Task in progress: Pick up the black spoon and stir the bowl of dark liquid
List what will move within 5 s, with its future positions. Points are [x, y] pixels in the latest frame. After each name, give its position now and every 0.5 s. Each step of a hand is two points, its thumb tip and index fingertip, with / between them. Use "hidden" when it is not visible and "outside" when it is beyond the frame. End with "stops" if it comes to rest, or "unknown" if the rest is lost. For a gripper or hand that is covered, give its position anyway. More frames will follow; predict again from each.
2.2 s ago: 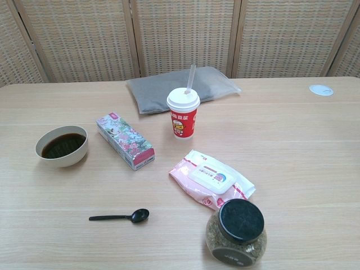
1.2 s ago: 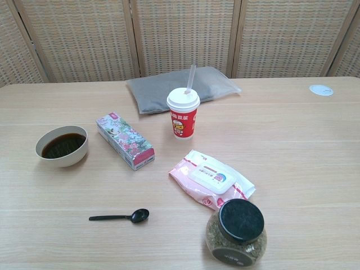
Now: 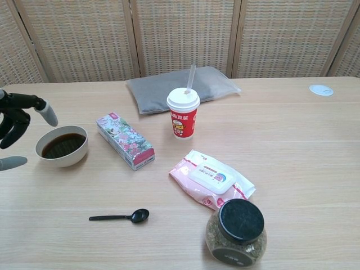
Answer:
left robot hand: [26, 160]/[55, 125] [65, 177]/[87, 151] [84, 194]/[99, 174] [93, 208]/[106, 190] [99, 220]/[111, 202] [102, 222]/[114, 204] [107, 217]/[118, 200] [108, 214]/[117, 199] [110, 206]/[116, 199] [108, 212]/[114, 206] [105, 214]/[110, 208]

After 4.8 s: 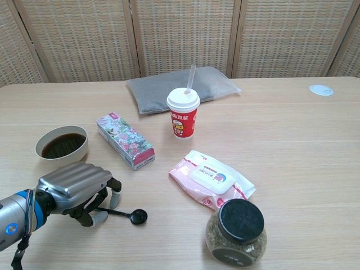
black plastic spoon: [121, 214] [120, 215] [118, 215] [115, 213] [106, 164] [85, 130] [61, 121] [48, 126] [51, 139] [61, 139] [68, 137]
left robot hand: [106, 214]/[112, 208] [103, 213]/[108, 209] [102, 214]/[104, 210] [100, 209]/[101, 205] [92, 157]/[94, 153] [72, 119]/[75, 116] [49, 107]/[52, 105] [36, 112]/[38, 110] [40, 125]/[42, 123] [52, 127]/[55, 124] [58, 125]/[61, 122]

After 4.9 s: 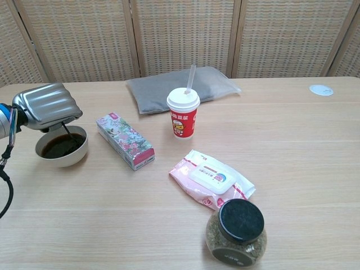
black plastic spoon: [71, 136] [55, 138] [60, 139] [62, 136] [64, 138] [70, 137] [62, 137] [63, 141] [69, 136] [62, 136] [60, 136]
left robot hand: [61, 124]/[64, 121] [45, 127]/[47, 124] [51, 129]/[54, 126] [53, 125]/[55, 123] [56, 127]/[58, 125] [62, 126]/[64, 123] [52, 126]/[54, 124] [56, 131]/[58, 129] [60, 124]/[62, 122] [52, 125]/[54, 122] [49, 125]/[52, 123]

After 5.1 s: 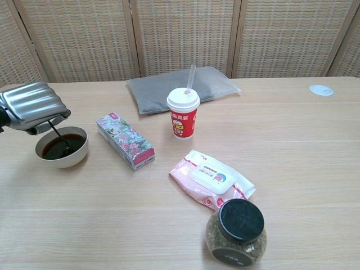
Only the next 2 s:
left robot hand: [49, 125]/[52, 123] [45, 131]/[47, 124] [38, 132]/[43, 121] [28, 132]/[37, 116] outside

